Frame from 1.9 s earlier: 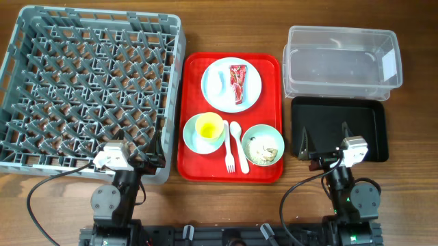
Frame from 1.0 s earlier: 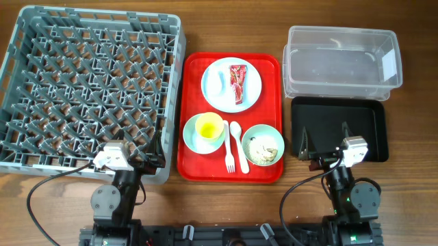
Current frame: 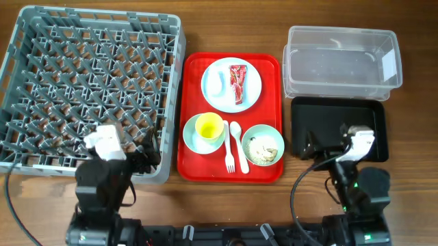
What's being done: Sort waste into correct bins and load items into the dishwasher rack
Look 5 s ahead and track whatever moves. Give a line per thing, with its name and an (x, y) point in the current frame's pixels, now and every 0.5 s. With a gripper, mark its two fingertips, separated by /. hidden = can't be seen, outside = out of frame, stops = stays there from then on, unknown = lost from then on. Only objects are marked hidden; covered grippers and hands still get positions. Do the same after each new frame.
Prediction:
crumpled white napkin: (215, 81) hidden hidden (217, 75) (288, 68) (308, 69) stops
red snack wrapper: (237, 83) (237, 83) (237, 83) (237, 83) (237, 83) (237, 83) (286, 53) (328, 52) (325, 66) stops
green bowl: (263, 145) (263, 145) (263, 145) (263, 145) (263, 145) (263, 145) (263, 145) (263, 145) (263, 145) (263, 145) (287, 133)
robot's left gripper: (119, 130)/(155, 129) (119, 132)/(155, 127) (113, 140)/(148, 130) stops
robot's right gripper: (306, 127)/(340, 126) (287, 87)/(318, 85) (206, 81)/(230, 73) (214, 90)/(219, 90) (306, 44)/(312, 46) (234, 68)/(256, 67) (244, 89)/(245, 89) (315, 49)/(337, 60) (236, 138)/(257, 133) (240, 154)/(249, 152) (246, 148)/(247, 148)

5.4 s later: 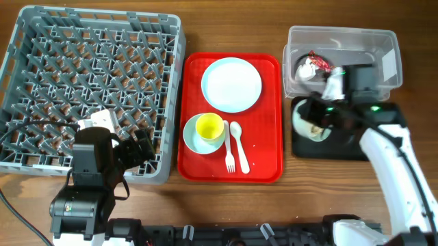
green bowl: (312, 120) (329, 112) (333, 104) (335, 100) (335, 99) (324, 97) (287, 92) (223, 83) (222, 88) stops
rice and food scraps: (315, 125) (328, 128) (335, 131) stops
yellow cup: (209, 127) (209, 127) (209, 127) (209, 127) (209, 127) (209, 127) (209, 127) (209, 127) (209, 127) (213, 129) (217, 107)
robot's left gripper: (112, 142)/(147, 131) (112, 142)/(147, 131) (112, 142)/(147, 131) (112, 142)/(147, 131) (112, 142)/(147, 131) (112, 142)/(147, 131) (112, 141)/(147, 131) (112, 141)/(147, 131) (112, 141)/(147, 131) (112, 141)/(147, 131) (122, 133)/(156, 125)
robot's right gripper: (298, 110)/(298, 110) (327, 98)/(327, 99) (343, 89)/(342, 89) (344, 87)/(344, 87) (340, 93)/(340, 93) (339, 95)/(339, 95) (271, 88)/(272, 88) (216, 99)/(219, 97) (221, 110)/(230, 106) (225, 128)/(227, 128) (235, 103)/(236, 103)

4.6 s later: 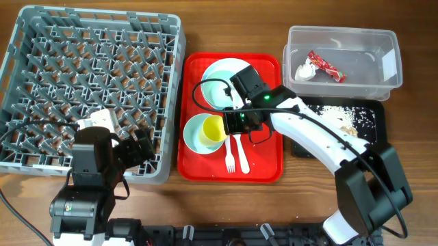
yellow cup: (214, 129) (218, 101) (211, 103) (208, 104) (209, 102) (186, 109) (147, 122) (107, 135) stops
robot's left gripper: (112, 141)/(147, 131) (138, 117)/(170, 115) (198, 101)/(204, 127) (207, 101)/(213, 126) (207, 102)/(211, 116) (172, 99)/(184, 102) (90, 141)/(107, 129) (86, 138)/(116, 118) (93, 142)/(123, 120) (207, 115)/(238, 120) (228, 136)/(229, 136)
robot's right gripper: (226, 128)/(226, 128) (235, 100)/(235, 100) (226, 99)/(226, 99) (223, 101)/(223, 101) (223, 101)/(223, 102) (241, 85)/(246, 86) (283, 104)/(293, 105) (279, 103)/(299, 104) (237, 117)/(253, 117) (297, 98)/(328, 106) (297, 99)/(328, 107)

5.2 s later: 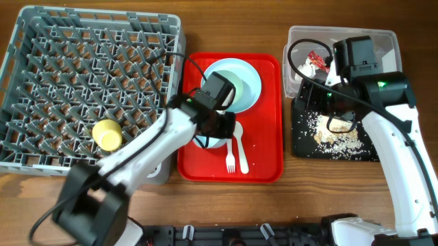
green bowl: (222, 88) (222, 88) (222, 88) (222, 88) (222, 88) (222, 88) (222, 88) (222, 85) (221, 75) (184, 41) (151, 35)
light blue bowl: (209, 129) (184, 102) (151, 70) (137, 72) (128, 79) (124, 87) hidden (124, 87) stops
robot's left gripper: (228, 131)/(228, 131) (196, 95)/(196, 95) (147, 62)/(147, 62) (136, 67)/(136, 67) (121, 94)/(124, 85) (116, 80)/(127, 72) (205, 68)/(232, 77) (226, 95)/(242, 102) (238, 86)/(238, 86) (184, 32)/(184, 32) (158, 35)/(158, 35)
robot's right gripper: (297, 99)/(328, 107) (297, 99)/(328, 107) (297, 99)/(328, 107) (297, 99)/(328, 107) (297, 99)/(328, 107) (297, 99)/(328, 107) (310, 105)/(342, 118) stops

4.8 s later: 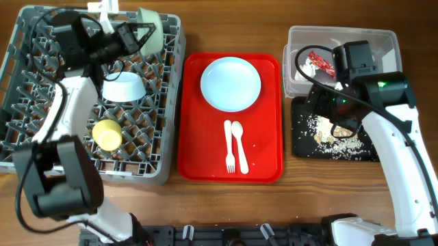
green bowl: (151, 31) (153, 42) (131, 53) stops
white plastic fork: (229, 147) (229, 147) (229, 147) (229, 147) (229, 147) (229, 147) (228, 147) (224, 147) (223, 147) (220, 146) (200, 124)
robot's left gripper: (156, 28)/(156, 28) (152, 38)/(154, 37) (108, 48)/(114, 37) (103, 59)/(116, 40) (178, 117)/(212, 110) (208, 143)/(239, 142) (211, 148)/(230, 149) (220, 151)/(226, 151) (218, 150)/(228, 151) (222, 151)/(225, 151) (206, 130)/(208, 130)
robot's right gripper: (310, 107)/(343, 119) (310, 107)/(343, 119) (310, 107)/(343, 119) (304, 107)/(341, 121) (329, 108)/(364, 125) stops

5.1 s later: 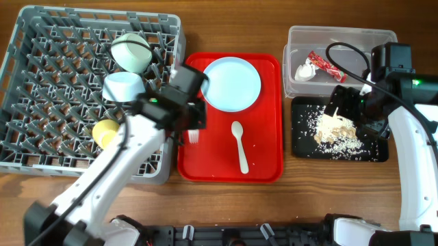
white plastic fork: (194, 117) (164, 109) hidden (159, 112) (159, 112) hidden hidden hidden (159, 112) hidden (159, 112)
white plastic spoon: (240, 146) (240, 146) (240, 146) (240, 146) (240, 146) (228, 140) (214, 132) (190, 123) (159, 112) hidden (159, 112)
light blue plate: (231, 85) (231, 85) (231, 85) (231, 85) (231, 85) (231, 85) (231, 85) (231, 85) (231, 85) (227, 87) (218, 94)
robot's left gripper: (194, 118)/(196, 118) (160, 102)/(167, 102) (189, 96)/(205, 95) (228, 124)/(244, 123) (227, 128)/(242, 127) (235, 131)/(243, 131) (235, 132)/(235, 132) (160, 85)/(160, 85) (157, 83)/(169, 85) (233, 87)/(248, 96) (238, 110)/(240, 112)

